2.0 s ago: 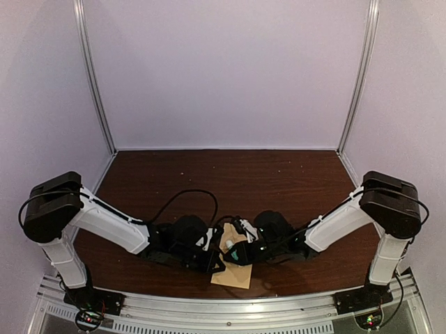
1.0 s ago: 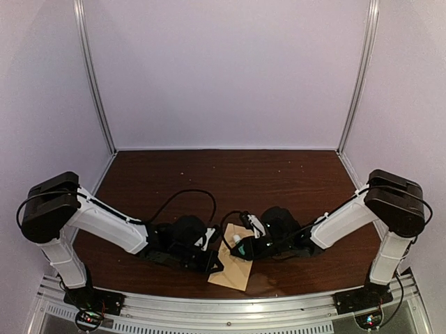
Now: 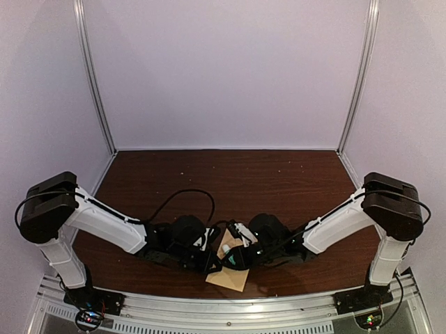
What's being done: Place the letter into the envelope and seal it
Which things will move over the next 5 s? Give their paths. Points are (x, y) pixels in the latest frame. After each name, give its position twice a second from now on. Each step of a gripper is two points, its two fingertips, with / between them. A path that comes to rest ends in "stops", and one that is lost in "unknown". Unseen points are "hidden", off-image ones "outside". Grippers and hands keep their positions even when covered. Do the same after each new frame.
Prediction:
tan envelope: (233, 257) (233, 257) (233, 257) (233, 257) (233, 257) (232, 259) (229, 266) stops
green and white glue stick: (231, 258) (233, 248) (235, 241) (227, 254) (232, 245) (233, 244) (229, 255) (231, 259) (230, 263) (233, 260) (244, 249)
robot's left gripper: (220, 268)/(221, 268) (220, 267)/(220, 268) (220, 268)/(220, 268) (220, 267)/(220, 267) (220, 267)/(220, 267) (220, 267)/(220, 267) (220, 267)/(220, 267) (219, 267)/(219, 267) (219, 267)/(219, 267) (218, 267)/(218, 267) (210, 257)/(210, 257)
robot's right gripper: (222, 264)/(226, 263) (227, 251)/(231, 251) (227, 246)/(230, 246) (219, 260)/(222, 259) (225, 247)/(229, 247) (226, 249)/(230, 248) (221, 261)/(225, 260) (222, 266)/(226, 265) (222, 268)/(226, 267) (225, 264)/(229, 264) (235, 257)/(239, 256)

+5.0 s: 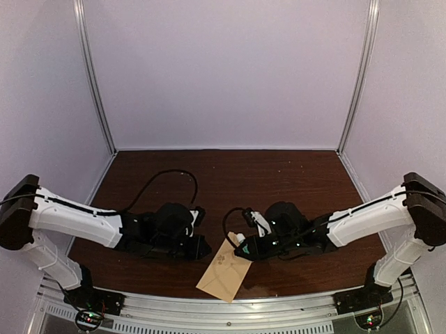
green and white glue stick: (245, 248) (262, 208) (256, 198) (251, 199) (248, 200) (247, 200) (244, 199) (242, 196) (244, 190) stops
robot's left gripper: (208, 249)/(210, 249) (202, 188)/(216, 187) (240, 184)/(249, 187) (244, 183)/(249, 185) (246, 183)/(249, 184) (247, 184)/(249, 184) (239, 178)/(241, 178) (238, 179)/(241, 179) (239, 180)/(245, 180) (246, 183)/(249, 182) (246, 184)/(248, 184)
robot's right gripper: (236, 252)/(240, 252) (246, 211)/(248, 210) (237, 202)/(237, 200) (232, 207)/(232, 205) (230, 206)/(230, 204) (229, 206)/(230, 204) (237, 208)/(237, 204) (240, 212)/(240, 210) (241, 199)/(241, 198) (241, 196)/(241, 195) (242, 201)/(242, 197)

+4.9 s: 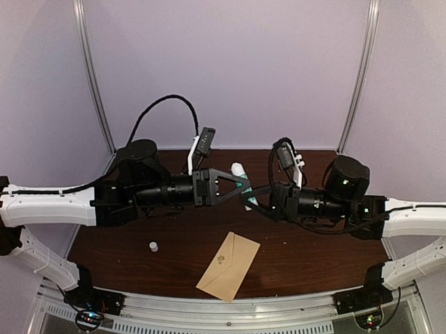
green and white glue stick: (245, 186) (243, 189) (242, 187) (233, 179) (223, 180) (224, 179) (226, 170) (227, 167) (227, 167) (227, 166) (221, 170)
robot's left gripper: (246, 183)/(248, 183) (245, 185)/(247, 185) (244, 183)/(246, 183) (233, 177)/(237, 176) (223, 179)/(228, 177) (224, 176)/(228, 174) (230, 164)/(231, 164) (230, 162)/(230, 163) (231, 162)/(231, 163) (232, 162)/(231, 163) (219, 158)/(222, 158)
robot's right gripper: (240, 198)/(241, 196) (246, 210)/(244, 209) (245, 209)/(244, 209) (235, 195)/(238, 194) (225, 195)/(231, 193) (231, 186)/(248, 181) (241, 195)/(241, 191) (234, 191)/(232, 189) (232, 190)/(231, 189) (232, 189)/(231, 189) (220, 178)/(224, 178)

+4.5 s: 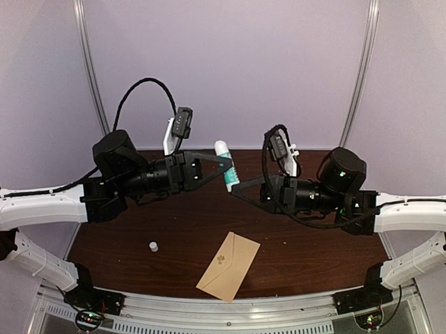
green and white glue stick: (227, 166) (221, 170) (216, 174) (215, 174) (218, 172) (220, 170) (219, 170) (216, 169) (210, 174) (207, 177) (218, 170)
robot's left gripper: (232, 162)/(231, 163) (219, 158)/(222, 158) (209, 173)/(213, 171) (217, 170)/(220, 169) (223, 166)/(222, 167) (225, 165)/(223, 166) (225, 166)/(223, 167) (217, 163)/(220, 163) (206, 174)/(211, 172) (207, 175)/(211, 173) (222, 164)/(223, 163)
robot's right gripper: (232, 189)/(231, 189) (220, 178)/(224, 178) (211, 190)/(217, 188) (224, 192)/(236, 186) (239, 189)/(235, 183) (224, 196)/(219, 192) (220, 195)/(218, 194) (215, 183)/(219, 182) (207, 190)/(213, 188) (204, 189)/(219, 184) (229, 198)/(231, 192)

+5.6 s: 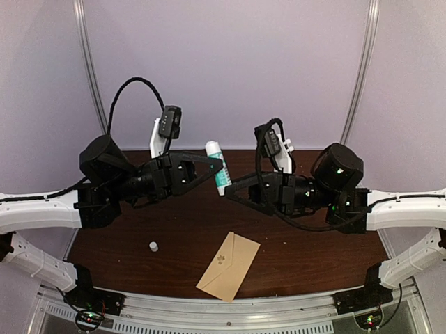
green and white glue stick: (219, 168) (218, 167) (213, 157) (208, 166) (213, 172) (215, 170) (216, 168) (217, 165) (213, 167) (209, 170) (207, 176)
robot's left gripper: (224, 162)/(222, 163) (223, 161)/(221, 163) (216, 151)/(219, 150) (208, 167)/(212, 165) (214, 169)/(218, 168) (222, 160)/(221, 160) (222, 158)/(220, 159) (222, 158)/(221, 159) (219, 149)/(221, 148) (208, 172)/(213, 170) (208, 172)/(212, 172)
robot's right gripper: (225, 192)/(219, 190) (221, 193)/(218, 193) (216, 173)/(220, 171) (211, 184)/(218, 182) (215, 178)/(237, 168) (227, 197)/(226, 187) (223, 189)/(219, 185) (221, 187)/(220, 186) (218, 170)/(222, 169) (209, 188)/(214, 186) (232, 174)/(252, 169)

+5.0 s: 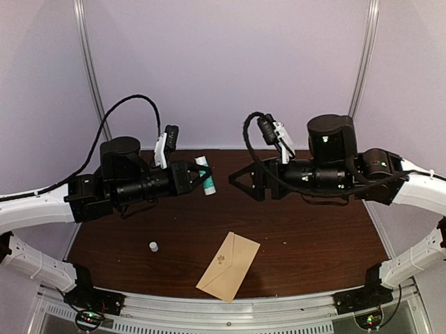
green and white glue stick: (206, 175) (220, 189) (224, 194) (225, 194) (226, 185) (211, 176) (186, 171) (160, 165) (135, 160) stops
robot's left gripper: (206, 172)/(211, 171) (224, 186)/(227, 188) (228, 192)/(231, 194) (227, 189)/(233, 195) (229, 191)/(233, 194) (219, 186)/(223, 187) (152, 160)/(156, 160) (137, 166)/(141, 167) stops
robot's right gripper: (230, 178)/(250, 172) (216, 166)/(229, 164) (211, 175)/(218, 174) (213, 174)/(217, 174) (216, 162)/(220, 163) (216, 160)/(232, 160) (217, 195)/(235, 191) (173, 240)/(188, 233) (152, 250)/(165, 241) (152, 250)/(161, 242) (151, 247)/(157, 242)

